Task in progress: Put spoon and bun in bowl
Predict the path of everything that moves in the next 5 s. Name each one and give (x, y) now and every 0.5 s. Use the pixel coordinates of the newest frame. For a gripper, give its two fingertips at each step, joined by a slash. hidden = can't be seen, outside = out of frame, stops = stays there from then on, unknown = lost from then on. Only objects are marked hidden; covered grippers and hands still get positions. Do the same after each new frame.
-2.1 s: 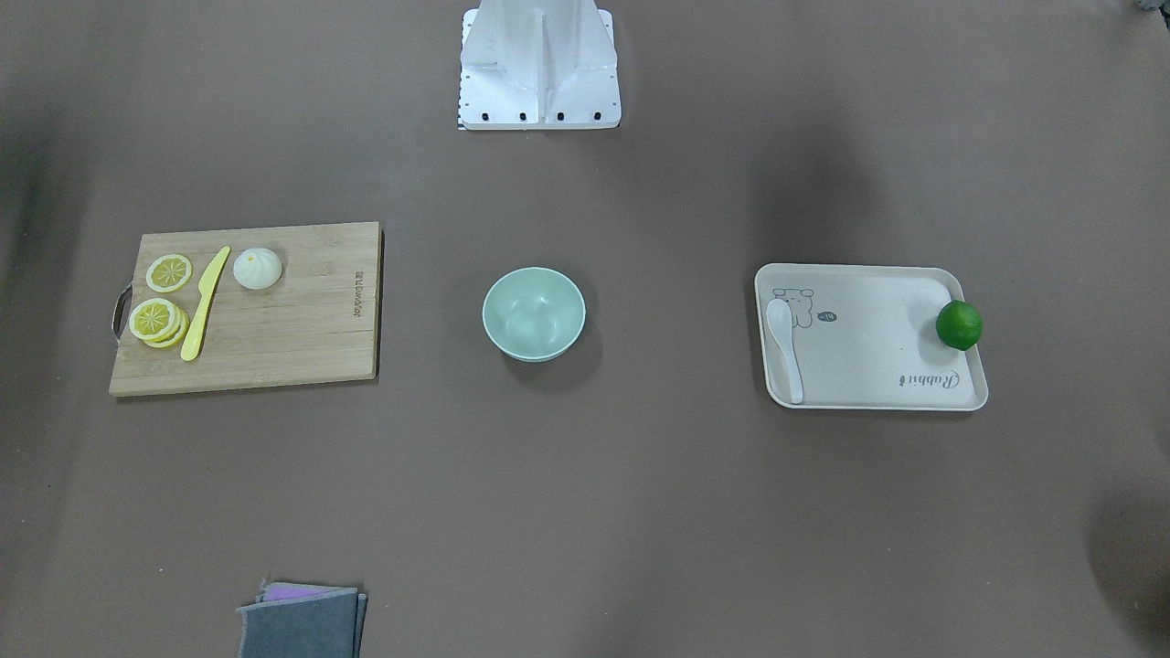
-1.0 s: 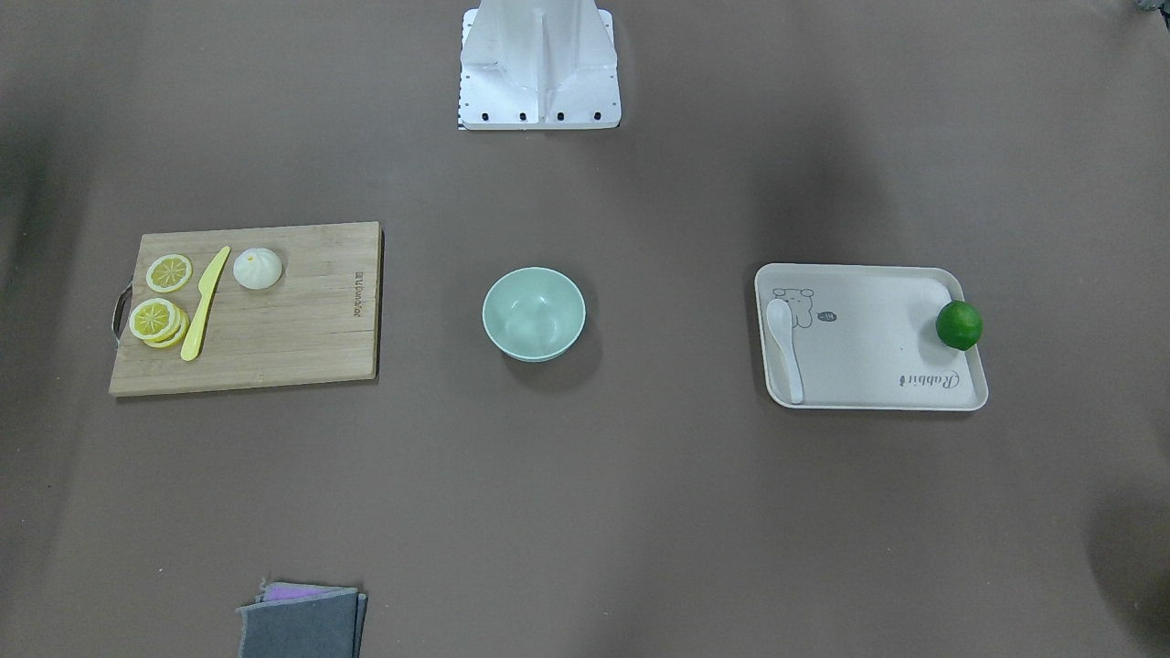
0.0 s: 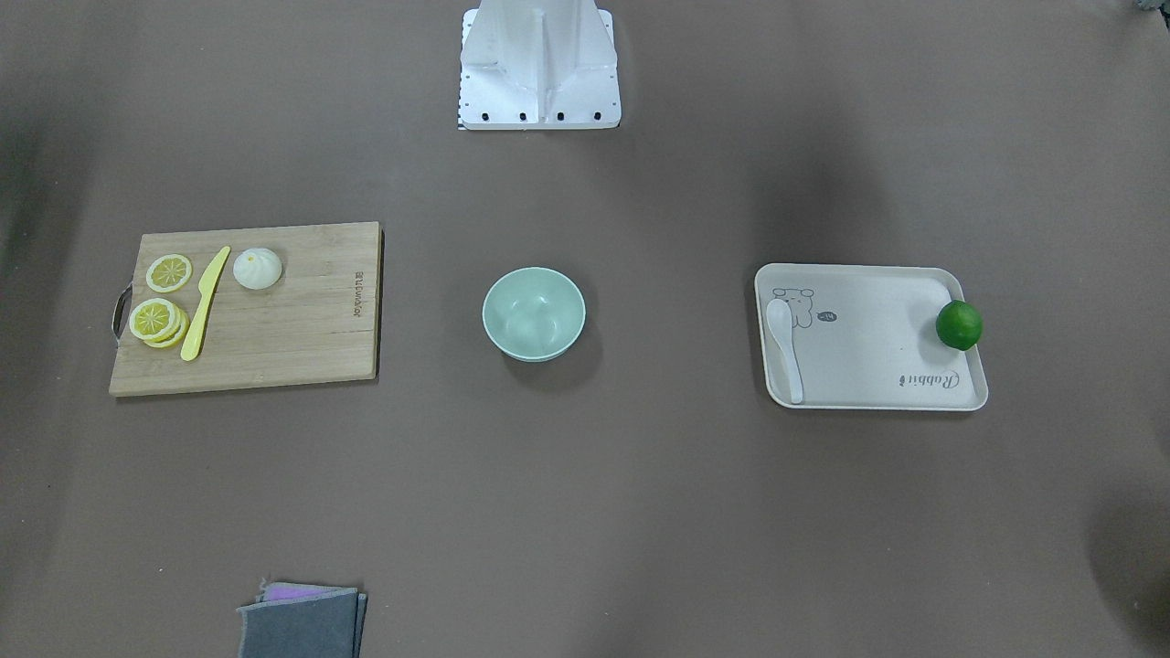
robot's left gripper: outside outside outside outside outside/(1119, 273) (1008, 336)/(937, 329) (863, 362)/(800, 365) (812, 373)/(768, 376) (805, 373)/(769, 373) (812, 372)/(776, 371) (814, 372)/(782, 372)
robot's right gripper: outside outside outside outside outside outside outside outside outside (9, 329)/outside (25, 332)/outside

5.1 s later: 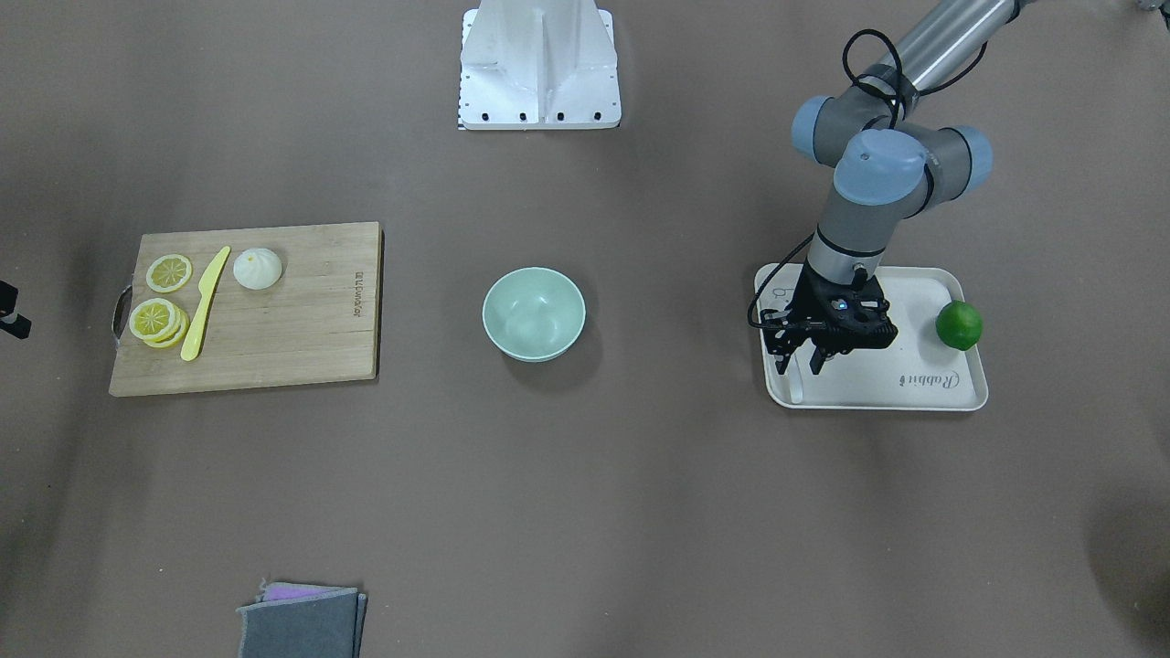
white spoon: (784, 347) (784, 347) (781, 346) (769, 341) (758, 337) (738, 337) (708, 342) (684, 345) (681, 345) (641, 346) (600, 347)
white bun: (258, 269) (258, 269) (258, 269) (258, 269) (258, 269) (258, 269) (258, 269) (258, 269) (261, 268) (290, 264) (318, 259)
robot's left gripper: (814, 372)/(782, 372) (812, 371)/(780, 371) (801, 371)/(790, 371) (810, 364)/(799, 364) (795, 357)/(784, 357) (736, 370)/(724, 370) (706, 377)/(694, 377) (697, 374)/(685, 374) (696, 374)/(684, 374) (681, 378)/(669, 378) (627, 382)/(615, 383)
robot's right gripper: (27, 332)/outside (35, 329)/outside (47, 323)/outside (83, 311)/(5, 331) (204, 303)/(130, 316) (278, 296)/(209, 306) (291, 268)/(225, 276) (290, 260)/(225, 267) (286, 263)/(246, 268) (289, 257)/(278, 259) (317, 253)/(306, 256)

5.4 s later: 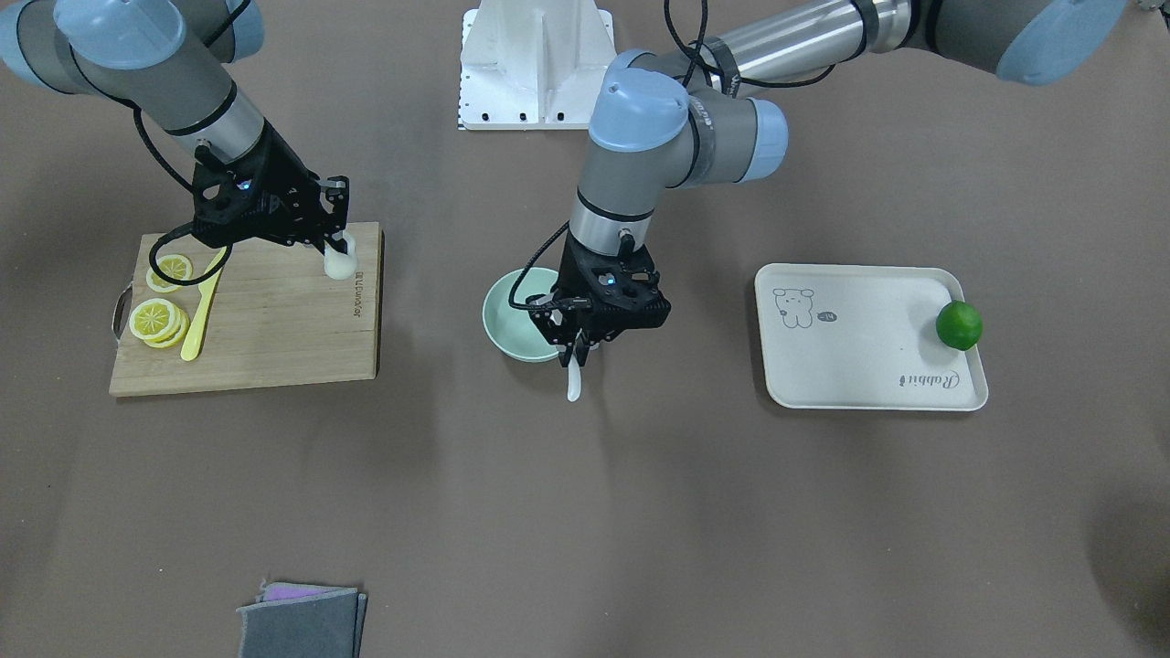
white spoon: (569, 347) (558, 342) (547, 337) stops
white bun: (340, 256) (376, 268) (412, 280) (452, 289) (499, 294) (535, 300) (521, 311) stops
robot's left gripper: (581, 365)/(570, 366) (558, 343)/(547, 343) (604, 333)/(548, 331) (773, 372)/(696, 365) (836, 393)/(759, 384) (838, 396)/(761, 386) (831, 407)/(756, 395) (844, 415)/(768, 403) (966, 412)/(885, 407) outside outside
robot's right gripper: (344, 254)/(335, 257) (349, 265)/(340, 268) (386, 276)/(377, 279) (483, 298)/(474, 300) (528, 311)/(519, 313) (549, 294)/(514, 299) (523, 288)/(450, 295) (360, 290)/(281, 298) (165, 320)/(72, 320) outside outside

